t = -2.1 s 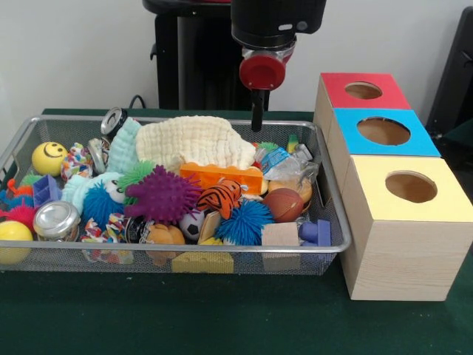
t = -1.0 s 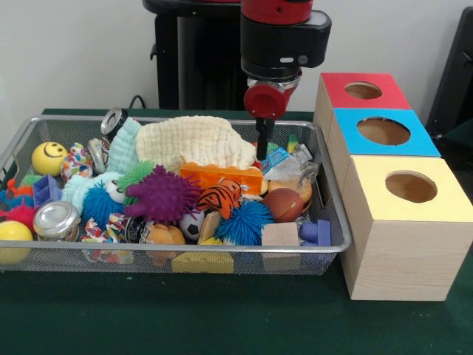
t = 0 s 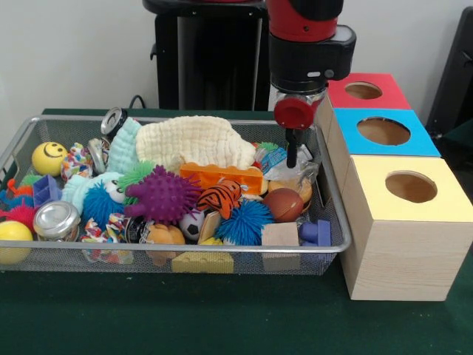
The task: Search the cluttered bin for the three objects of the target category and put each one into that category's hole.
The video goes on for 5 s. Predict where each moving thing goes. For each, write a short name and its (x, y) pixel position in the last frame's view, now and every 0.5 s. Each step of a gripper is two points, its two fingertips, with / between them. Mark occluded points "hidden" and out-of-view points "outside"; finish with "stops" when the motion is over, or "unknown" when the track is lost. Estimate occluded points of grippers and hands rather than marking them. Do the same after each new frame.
crushed clear plastic bottle with blue label: (287, 166) (287, 166) (287, 166) (287, 166) (283, 169) (281, 171) (281, 171) (283, 144) (293, 66) (300, 17) (328, 33)
gripper: (288, 158)/(292, 143) (290, 170)/(294, 155) (287, 174)/(291, 159) (287, 174)/(291, 159) (281, 177)/(286, 161) (278, 179)/(284, 163) (284, 177)/(286, 172) (282, 158)/(282, 153) (298, 64)/(298, 58) (302, 9)/(302, 3) (335, 31)/(335, 26)

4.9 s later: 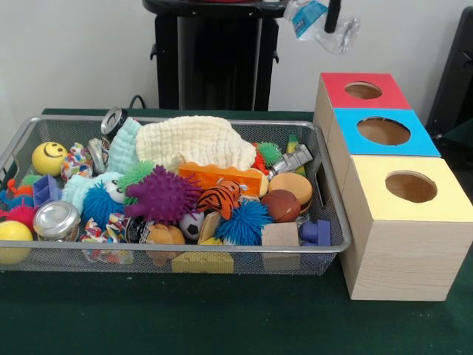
crushed clear plastic bottle with blue label: (323, 27) (344, 54) (350, 72) (361, 91) (372, 102) (378, 105) (390, 113) (413, 121) (458, 113) (455, 70) (447, 40)
gripper: (328, 25)/(329, 20) (347, 51)/(348, 46) (350, 67)/(352, 62) (361, 87)/(363, 83) (373, 100)/(375, 96) (378, 102)/(380, 98) (389, 109)/(392, 105) (411, 117)/(413, 113) (454, 109)/(460, 105) (449, 60)/(455, 56) (437, 34)/(443, 30)

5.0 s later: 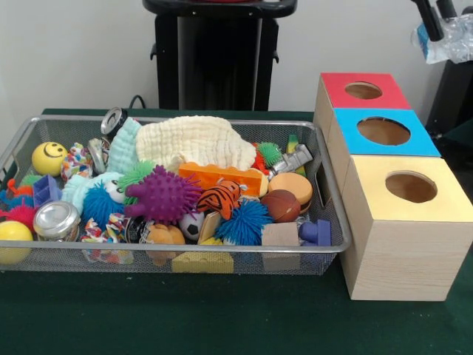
crushed clear plastic bottle with blue label: (447, 40) (472, 50) (461, 75) (444, 89) (423, 100) (401, 110) (383, 119) (378, 121) (396, 117) (412, 114) (418, 114)
gripper: (437, 34)/(443, 30) outside (454, 73)/(458, 68) (435, 86)/(439, 80) (412, 97)/(416, 91) (388, 106)/(392, 101) (373, 115)/(378, 110) (364, 117)/(369, 113) (380, 115)/(385, 110) (402, 111)/(407, 106) (406, 111)/(411, 106)

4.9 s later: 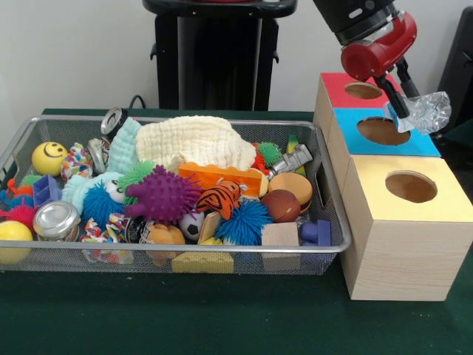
crushed clear plastic bottle with blue label: (418, 113) (413, 118) (401, 125) (395, 128) (398, 121) (420, 106) (423, 106) (422, 106) (414, 105) (402, 102) (384, 109)
gripper: (407, 111)/(411, 106) (402, 116)/(406, 111) (391, 124)/(395, 118) (385, 127)/(388, 122) (388, 121)/(391, 116) (412, 104)/(415, 99) (416, 104)/(419, 99) (412, 106)/(415, 101) (407, 104)/(410, 100) (394, 98)/(397, 94) (379, 101)/(382, 96)

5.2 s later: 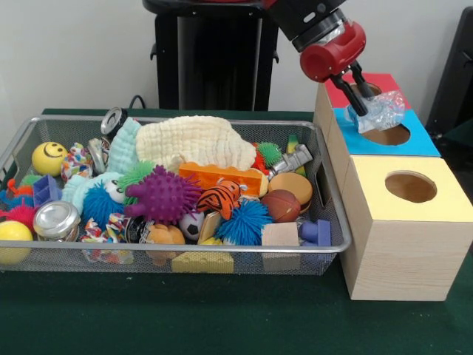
crushed clear plastic bottle with blue label: (375, 112) (376, 113) (380, 115) (385, 113) (394, 109) (391, 101) (394, 75) (416, 47) hidden hidden hidden
gripper: (365, 111)/(368, 107) (366, 112)/(370, 108) (374, 112)/(377, 108) (379, 108)/(383, 105) (389, 103)/(392, 100) (382, 96)/(385, 93) (388, 65)/(390, 63) (431, 19)/(431, 18) outside outside outside

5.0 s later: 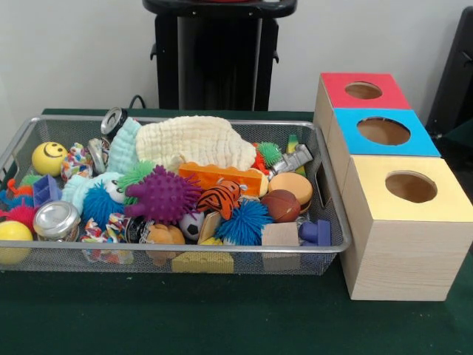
crushed clear plastic bottle with blue label: hidden (443, 8) (434, 33) (413, 53) (407, 62) (429, 66) (445, 81) (419, 96) (398, 104) (411, 100) (429, 95)
gripper: outside outside (439, 18)/(439, 16) (417, 45)/(417, 43) (402, 54)/(402, 53) (423, 57)/(423, 56) (449, 69)/(449, 67) (434, 87)/(433, 85) (393, 96)/(393, 95) (406, 93)/(406, 92) (432, 87)/(431, 86)

